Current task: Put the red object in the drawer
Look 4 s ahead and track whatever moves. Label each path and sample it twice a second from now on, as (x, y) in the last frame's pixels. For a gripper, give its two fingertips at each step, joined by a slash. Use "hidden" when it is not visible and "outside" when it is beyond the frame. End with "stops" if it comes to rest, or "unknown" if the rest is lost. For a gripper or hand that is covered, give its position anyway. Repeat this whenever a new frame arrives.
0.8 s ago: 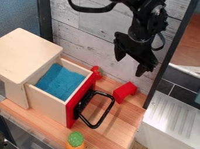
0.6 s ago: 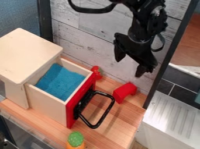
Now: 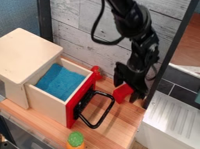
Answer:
red arch block: (125, 92) (125, 92) (124, 91) (117, 82) (110, 72) (91, 73) (65, 82) (65, 83) (66, 83)
black robot gripper: (116, 86)/(131, 102) (113, 89)/(126, 104) (117, 90)/(124, 100) (108, 79)/(116, 88) (100, 69)/(107, 76) (82, 69)/(89, 76) (58, 77)/(64, 83) (57, 72)/(70, 81) (57, 69)/(73, 80)

